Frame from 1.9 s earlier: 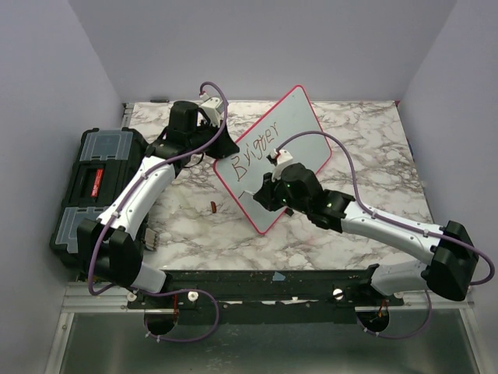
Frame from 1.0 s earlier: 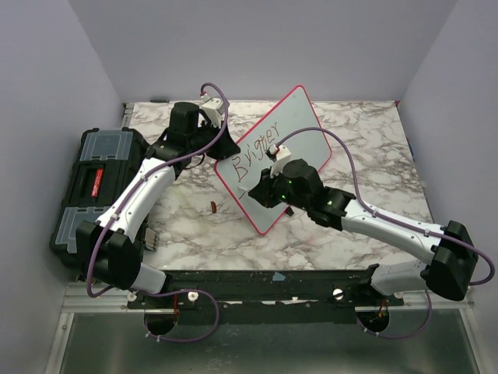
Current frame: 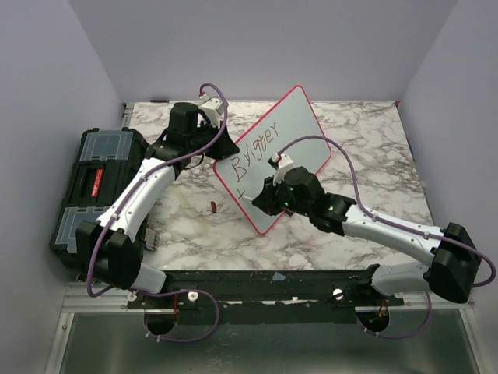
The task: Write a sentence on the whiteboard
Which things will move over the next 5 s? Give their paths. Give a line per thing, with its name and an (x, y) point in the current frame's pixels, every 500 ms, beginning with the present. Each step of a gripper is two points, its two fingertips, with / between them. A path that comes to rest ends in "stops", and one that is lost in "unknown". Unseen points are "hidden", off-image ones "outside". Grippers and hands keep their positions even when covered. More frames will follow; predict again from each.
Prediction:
white marker: (258, 203) (260, 206) (262, 209) (263, 206) (265, 201) (264, 196) (263, 195) (266, 199) (266, 198) (259, 189) (258, 189)
robot's right gripper: (254, 200)/(256, 200) (258, 207)/(260, 206) (259, 207)/(261, 206) (259, 203)/(261, 202) (261, 199)/(263, 199) (260, 190)/(262, 189) (258, 190)/(260, 190) (261, 196)/(263, 195) (263, 196)/(265, 195) (255, 183)/(256, 182) (254, 187)/(256, 186)

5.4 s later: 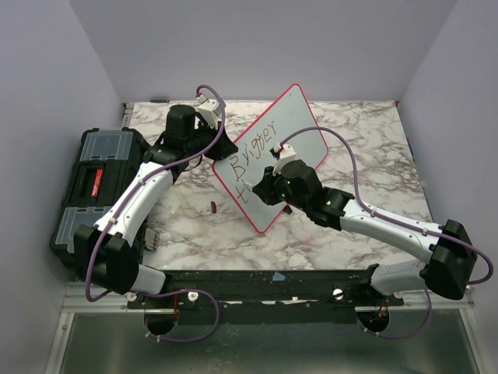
robot's right gripper: (255, 188)/(256, 187) (261, 187)/(263, 187) (259, 191)/(261, 191) (262, 196)/(264, 195) (261, 194)/(263, 194) (257, 189)/(259, 188) (257, 187)/(259, 186) (259, 185)/(261, 185) (264, 192)/(265, 192) (262, 190)/(264, 189) (257, 182)/(259, 181)

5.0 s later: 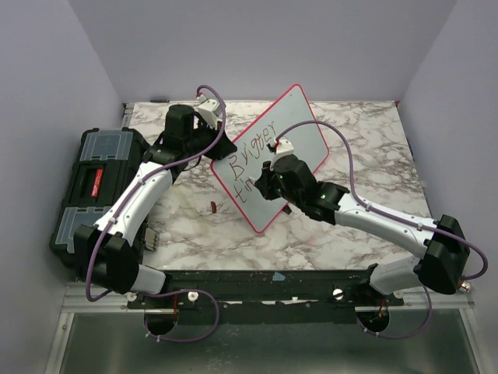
white marker: (261, 186) (263, 182) (268, 187) (273, 192) (275, 188) (276, 181) (275, 182) (272, 184) (275, 180) (273, 177) (274, 185)
robot's right gripper: (257, 181)/(259, 181) (260, 177)/(262, 177) (264, 185)/(266, 184) (269, 191)/(271, 191) (273, 185)/(274, 184) (273, 177)/(274, 176) (270, 178)/(272, 177) (268, 181)/(270, 180) (271, 176)/(273, 176) (268, 174)/(270, 174) (268, 183)/(270, 182)

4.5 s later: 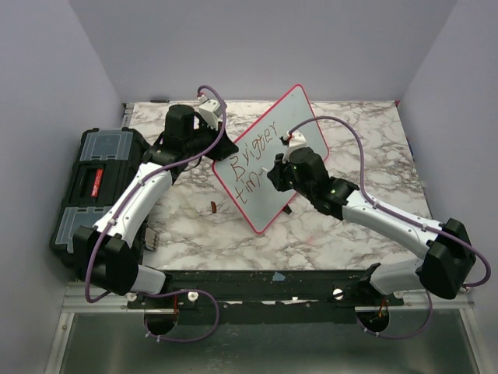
white marker: (273, 177) (274, 185) (275, 185) (279, 179) (283, 178) (286, 176) (286, 175) (283, 173) (279, 171) (277, 177) (279, 178)
robot's right gripper: (268, 174)/(270, 174) (268, 183)/(270, 182) (273, 185)/(274, 184) (276, 168)/(278, 168) (281, 169)/(283, 168) (284, 171)/(286, 171) (282, 173)/(284, 173) (280, 169)/(281, 168) (274, 169)/(276, 169) (272, 175)/(273, 174) (275, 176)/(276, 176)

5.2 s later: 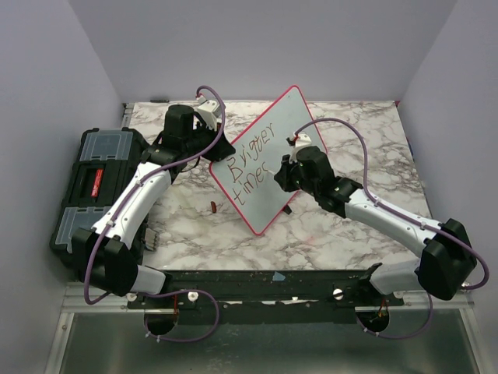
white marker: (280, 178) (279, 179) (278, 182) (281, 176) (287, 173) (292, 172) (293, 173) (294, 172) (296, 168) (293, 165) (287, 162)
robot's right gripper: (276, 177)/(277, 176) (274, 178)/(276, 177) (272, 181)/(273, 180) (272, 177)/(274, 177) (285, 169)/(287, 169) (288, 169)/(290, 168) (289, 170)/(291, 169) (290, 170)/(291, 169) (296, 164)/(298, 164) (286, 159)/(288, 159) (282, 160)/(283, 160)

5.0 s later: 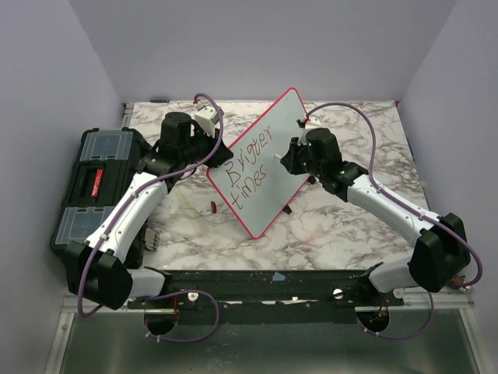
robot's right gripper: (282, 160)/(284, 160) (278, 163)/(280, 163) (280, 168)/(282, 168) (283, 164)/(285, 163) (282, 158)/(283, 158) (284, 164)/(286, 163) (287, 163)/(288, 163) (288, 158)/(290, 158) (285, 147)/(287, 147) (281, 144)/(283, 144) (284, 152)/(286, 152)

